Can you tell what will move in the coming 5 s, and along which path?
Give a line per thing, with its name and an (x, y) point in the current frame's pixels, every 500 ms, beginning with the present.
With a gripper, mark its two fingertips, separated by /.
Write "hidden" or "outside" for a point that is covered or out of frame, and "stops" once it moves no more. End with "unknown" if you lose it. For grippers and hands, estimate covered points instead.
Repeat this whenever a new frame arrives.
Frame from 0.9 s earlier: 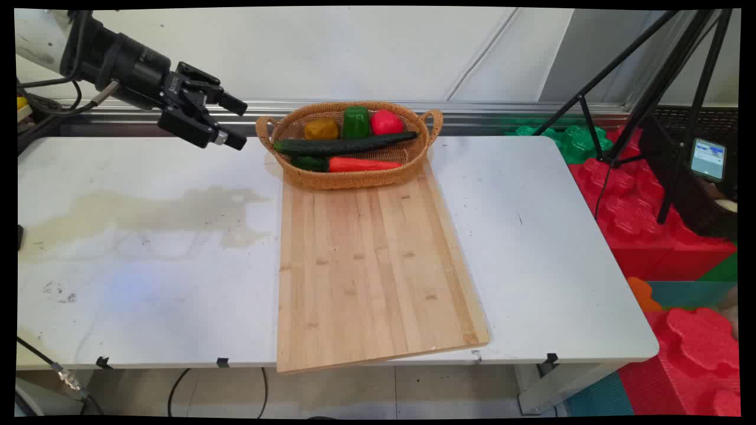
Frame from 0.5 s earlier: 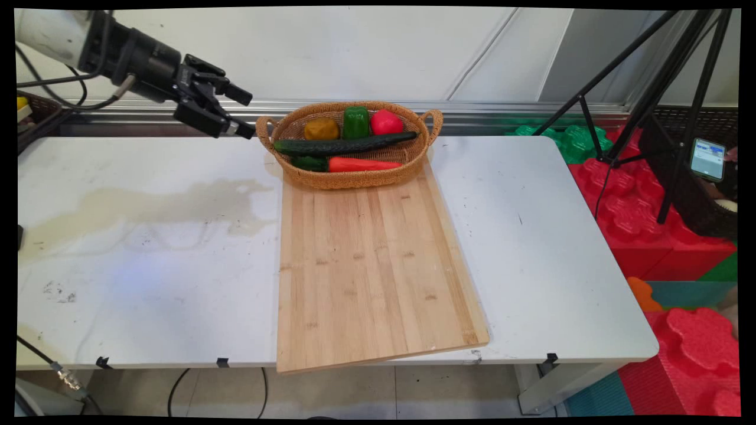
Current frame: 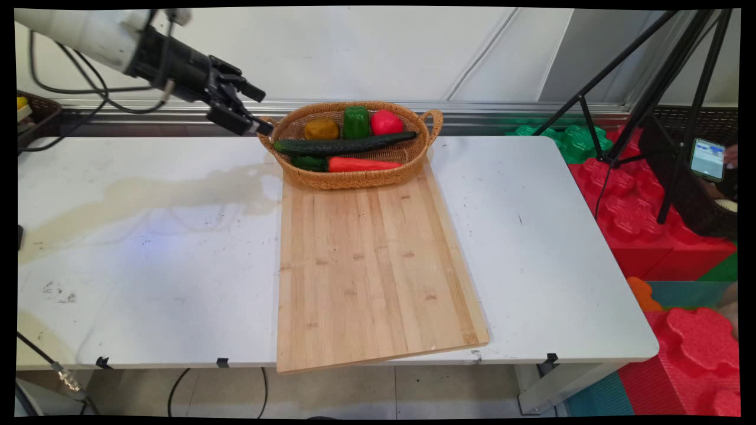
long dark green cucumber: (343, 145) (343, 145) (343, 145) (343, 145) (343, 145) (343, 143) (343, 141) (342, 136) (339, 116) (330, 108) (324, 125)
black robot gripper: (270, 130)/(263, 97) (296, 131)/(287, 98) (320, 133)/(310, 102) (330, 142)/(326, 115) (338, 149)/(338, 126) (341, 149)/(342, 129) (343, 149)/(345, 131) (342, 143)/(344, 128) (339, 123)/(340, 110) (330, 115)/(333, 101) (326, 132)/(327, 117)

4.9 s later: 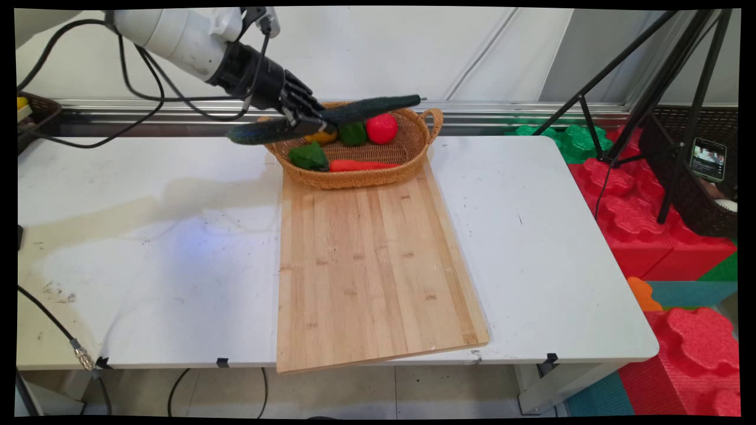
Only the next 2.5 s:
long dark green cucumber: (323, 119) (335, 162) (348, 201) (362, 238) (369, 263) (370, 270)
black robot gripper: (324, 126)/(325, 111) (339, 172)/(340, 156) (352, 212)/(354, 195) (364, 249)/(368, 231) (369, 275)/(376, 253) (367, 283)/(377, 257)

